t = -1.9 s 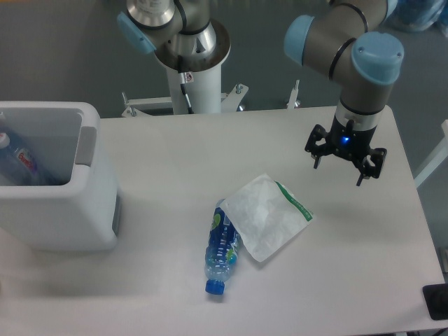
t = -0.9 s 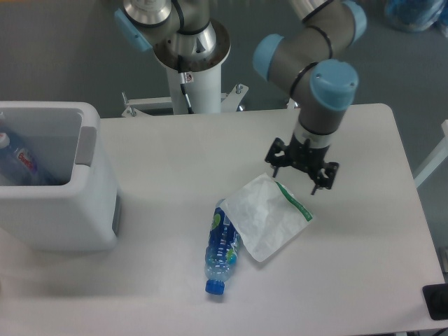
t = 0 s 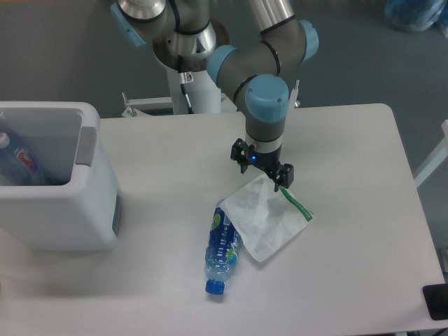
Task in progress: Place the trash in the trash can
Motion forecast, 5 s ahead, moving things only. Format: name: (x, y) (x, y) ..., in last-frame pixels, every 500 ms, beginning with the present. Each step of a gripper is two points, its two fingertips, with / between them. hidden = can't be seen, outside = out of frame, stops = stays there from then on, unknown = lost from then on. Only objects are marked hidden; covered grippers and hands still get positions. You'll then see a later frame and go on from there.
white bag with green stripe: (267, 217) (267, 217) (267, 217) (269, 221) (275, 224) (278, 228) (270, 227) (199, 192) (73, 128) (39, 110) (27, 113)
gripper: (276, 188)/(245, 171) (274, 191)/(244, 175) (273, 195)/(243, 180) (261, 190)/(261, 190) (265, 189)/(265, 189) (283, 193)/(283, 193) (272, 186)/(272, 186) (204, 150)/(204, 150) (87, 86)/(87, 86) (47, 65)/(47, 65) (47, 85)/(47, 85)

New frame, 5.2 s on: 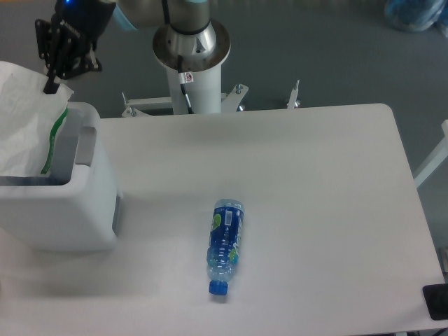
white bag with green stripe: (27, 121) (38, 150) (41, 161) (44, 170) stops
blue plastic bottle: (224, 246) (224, 246) (224, 246) (224, 246) (224, 246) (224, 246) (224, 246) (224, 246) (224, 244) (223, 248) (207, 260)
gripper: (48, 93)/(47, 92) (69, 112)/(35, 79) (164, 143)/(119, 117) (230, 207)/(188, 187) (247, 261)/(205, 252) (243, 279)/(202, 272) (241, 285)/(201, 278) (236, 286)/(201, 279) (219, 284)/(216, 283) (217, 285)/(216, 285) (213, 313)/(210, 313)

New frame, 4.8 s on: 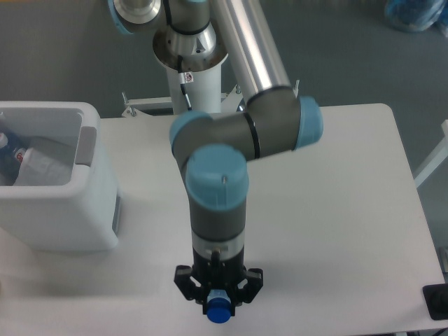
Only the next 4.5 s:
blue plastic bottle: (221, 263) (179, 253) (89, 198) (42, 170) (31, 164) (30, 169) (30, 174) (29, 180) stops
gripper: (225, 313)/(223, 313) (169, 295)/(166, 294) (70, 224)/(66, 223) outside outside outside (44, 176)/outside (202, 190)/(144, 168) (270, 204)/(224, 188) (290, 218)/(246, 206)

